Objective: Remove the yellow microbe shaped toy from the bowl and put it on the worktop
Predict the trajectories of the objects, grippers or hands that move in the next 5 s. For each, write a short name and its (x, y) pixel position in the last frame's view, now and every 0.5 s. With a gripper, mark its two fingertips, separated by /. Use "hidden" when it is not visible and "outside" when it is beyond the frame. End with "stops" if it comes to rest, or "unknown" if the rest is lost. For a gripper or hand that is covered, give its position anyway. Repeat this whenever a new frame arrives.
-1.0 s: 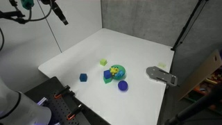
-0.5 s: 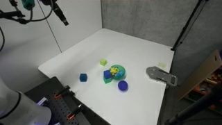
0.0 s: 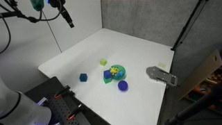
yellow spiky microbe toy: (114, 71) (114, 71) (114, 71) (114, 71) (114, 71) (114, 71) (114, 71) (114, 71) (114, 72) (115, 71) (110, 62)
gripper: (73, 27)/(68, 21) (82, 30)/(77, 24) (90, 42)/(84, 36) (97, 54)/(92, 47) (105, 61)/(101, 55) (112, 65)/(107, 59) (115, 69)/(110, 63) (114, 72)/(110, 66) (114, 71)/(113, 68) (115, 67)/(114, 67) (114, 59)/(113, 59)

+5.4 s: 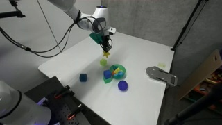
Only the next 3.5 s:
yellow spiky microbe toy: (106, 54) (96, 55) (91, 58) (94, 72) (95, 77) stops
gripper: (107, 52)/(106, 51) (95, 51)/(94, 50) (90, 56)/(90, 55) (92, 57)/(89, 54) (96, 50)/(90, 46) (97, 44)/(90, 40) (100, 37)/(93, 32) (102, 30)/(93, 25)

